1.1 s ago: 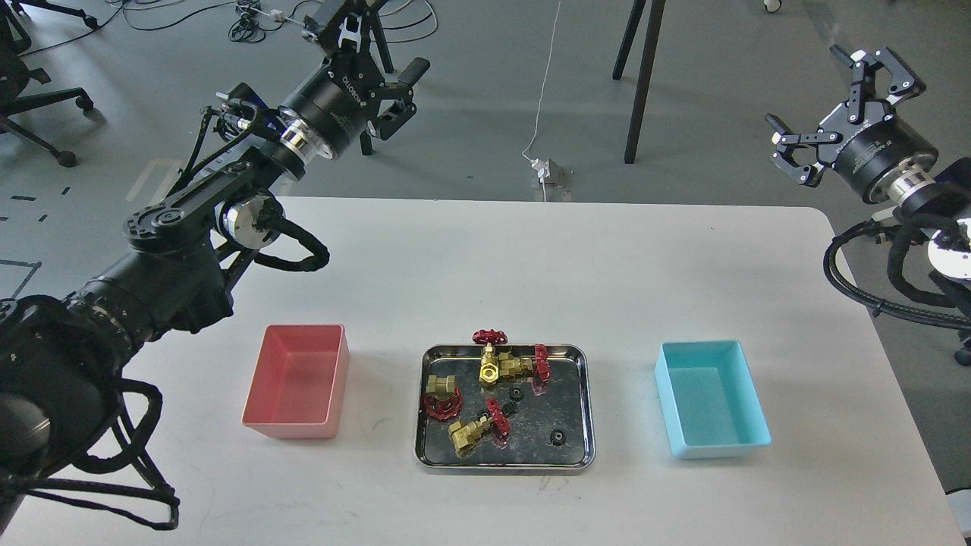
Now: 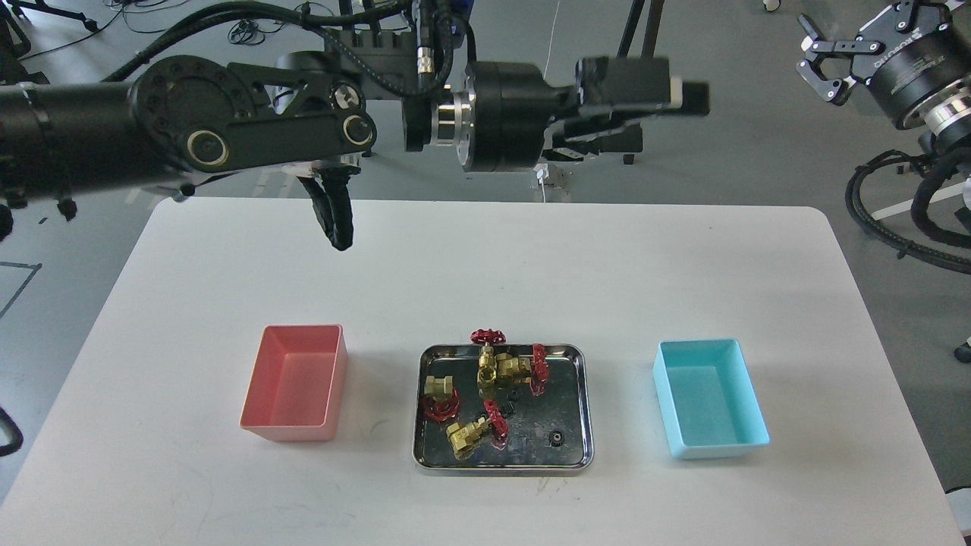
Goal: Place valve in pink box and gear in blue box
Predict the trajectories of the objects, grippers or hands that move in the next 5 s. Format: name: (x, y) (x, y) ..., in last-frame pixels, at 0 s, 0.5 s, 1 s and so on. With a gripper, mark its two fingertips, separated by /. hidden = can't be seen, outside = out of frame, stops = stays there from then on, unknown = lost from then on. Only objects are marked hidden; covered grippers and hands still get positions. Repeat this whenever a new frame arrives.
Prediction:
brass valve with red handwheel: (440, 399) (440, 399) (440, 399) (440, 399) (443, 393) (421, 356) (342, 318) (296, 352) (286, 380) stops
robot's left gripper: (690, 96)/(635, 137) (480, 401)/(453, 347) (455, 393)/(427, 343) (435, 392)/(412, 354) (434, 387)/(431, 381) (434, 323)/(434, 323) (312, 319)/(311, 318) (274, 340)/(273, 339) (275, 378)/(260, 361) (318, 322)/(280, 298) (404, 144)/(391, 187)
robot's right gripper: outside/(805, 10) outside outside outside/(731, 3) outside/(731, 21) outside/(732, 24) outside outside outside outside/(718, 3) (535, 228)/(585, 227)

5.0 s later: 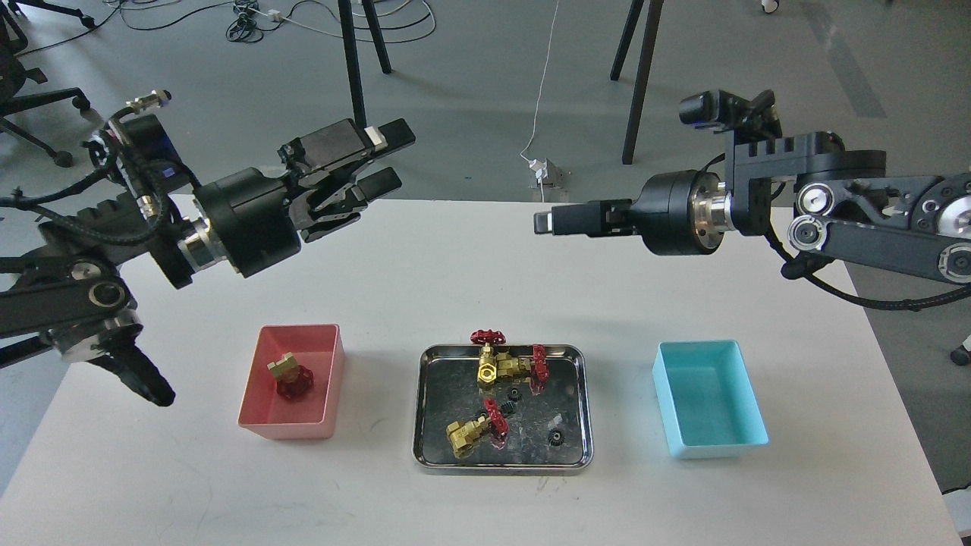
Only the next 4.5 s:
small black gear: (555, 438) (555, 438) (555, 438) (555, 438) (555, 438) hidden hidden (585, 391) (651, 380) (712, 386)
robot's left gripper: (411, 141)/(398, 185) (418, 87)/(431, 152) (423, 128)/(434, 187) (439, 138)/(447, 195) (438, 147)/(446, 202) (441, 151)/(448, 206) (444, 153)/(450, 207) (449, 161)/(455, 215) (470, 165)/(476, 219) (457, 149)/(463, 202)
robot's right gripper: (535, 243)/(585, 238) (565, 455)/(597, 405) (517, 445)/(543, 402) (530, 446)/(550, 411) (533, 444)/(549, 415) (546, 451)/(559, 425) (550, 452)/(557, 438) (574, 390)/(581, 381) (714, 342)/(737, 332) (687, 305)/(737, 293)

